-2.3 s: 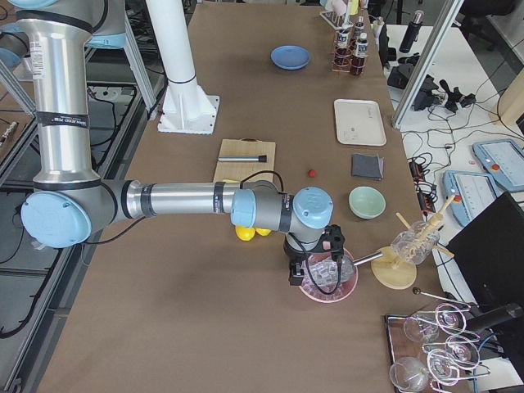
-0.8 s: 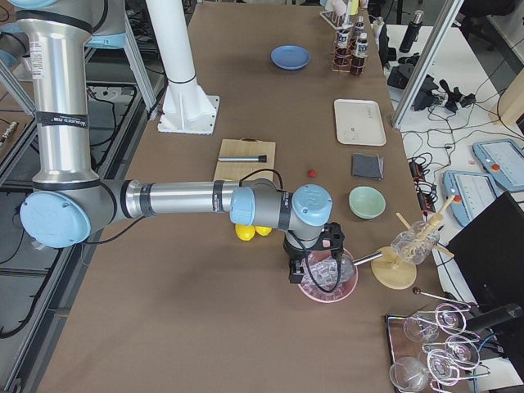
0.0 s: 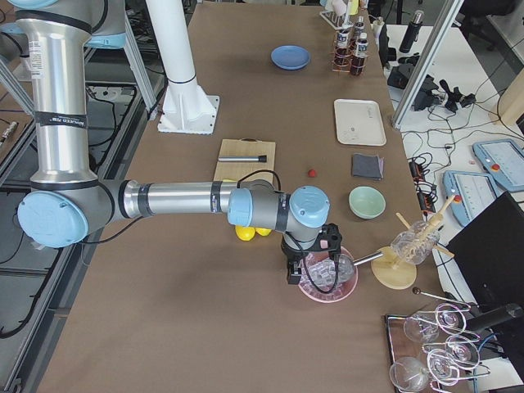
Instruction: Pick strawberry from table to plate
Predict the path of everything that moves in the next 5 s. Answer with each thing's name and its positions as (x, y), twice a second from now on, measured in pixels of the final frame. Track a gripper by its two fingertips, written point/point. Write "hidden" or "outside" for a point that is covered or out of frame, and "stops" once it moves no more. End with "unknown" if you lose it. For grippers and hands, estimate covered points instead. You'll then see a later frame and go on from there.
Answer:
blue plate: (290, 57) (290, 57) (290, 57) (290, 57) (290, 57) (290, 58) (291, 60) (291, 65) (290, 79) (288, 93) (278, 107)
robot's left gripper: outside/(293, 5) outside/(293, 5) outside/(293, 5) (295, 7)/(294, 12) (291, 33)/(290, 38) (291, 47)/(290, 53) (292, 51)/(291, 54) (293, 53)/(293, 53) (297, 57)/(297, 57) (287, 80)/(287, 80) (272, 98)/(272, 98)
robot's right gripper: (289, 248)/(290, 278) (290, 246)/(292, 275) (291, 243)/(293, 272) (291, 236)/(294, 264) (289, 231)/(291, 259) (289, 227)/(291, 255) (289, 226)/(291, 253) (290, 224)/(292, 251) (296, 204)/(297, 230) (299, 182)/(298, 205) (303, 167)/(301, 187)

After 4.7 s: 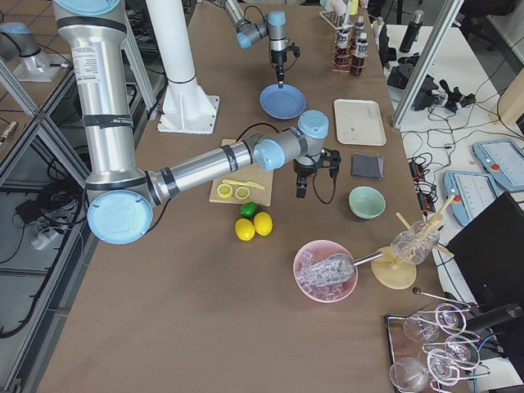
blue plate: (282, 102) (276, 110) (273, 114) stops
robot's left gripper: (280, 88)/(280, 88) (271, 101)/(271, 101) (271, 101)/(272, 102) (271, 99)/(272, 103) (271, 98)/(273, 103) (271, 98)/(273, 103) (275, 94)/(277, 99) (291, 71)/(291, 76) (300, 55)/(299, 60) (301, 52)/(301, 57) (301, 51)/(300, 57)
robot's right gripper: (301, 175)/(299, 196) (303, 164)/(302, 183) (310, 162)/(309, 179) (315, 161)/(316, 178) (313, 165)/(313, 180) (312, 170)/(313, 175) (310, 149)/(310, 154) (290, 118)/(290, 124) (275, 108)/(274, 113) (273, 112)/(272, 117) (273, 115)/(272, 120)

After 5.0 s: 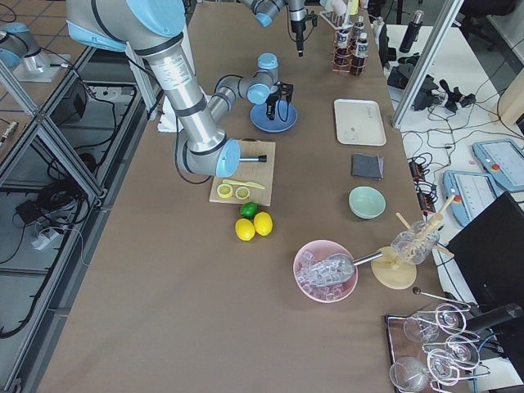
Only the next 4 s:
robot's left gripper: (301, 51)/(300, 57) (301, 51)/(300, 57) (306, 42)/(305, 47) (313, 13)/(311, 19) outside/(308, 5) outside/(304, 1) stops
robot's right gripper: (273, 114)/(272, 119) (274, 111)/(273, 119) (288, 105)/(285, 120) (299, 141)/(300, 159) (297, 204)/(303, 228) (291, 231)/(296, 258) (290, 235)/(294, 263) stops

